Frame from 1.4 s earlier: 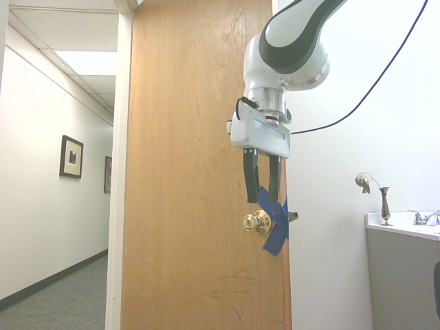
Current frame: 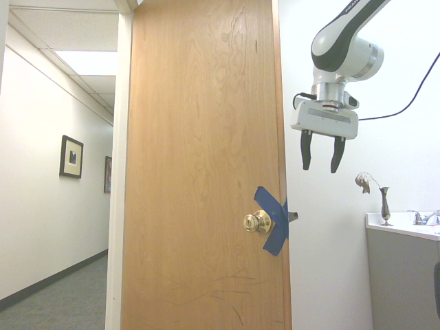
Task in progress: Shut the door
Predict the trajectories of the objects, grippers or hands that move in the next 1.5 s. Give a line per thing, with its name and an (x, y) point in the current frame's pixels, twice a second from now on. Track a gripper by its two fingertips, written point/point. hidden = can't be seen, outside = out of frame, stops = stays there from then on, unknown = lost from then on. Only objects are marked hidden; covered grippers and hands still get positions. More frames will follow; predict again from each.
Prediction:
wooden door: (205, 165) (205, 165) (178, 167) (105, 167)
robot gripper: (306, 169)/(333, 173) (307, 176)/(334, 178) (241, 173)/(268, 175) (117, 169)/(153, 170)

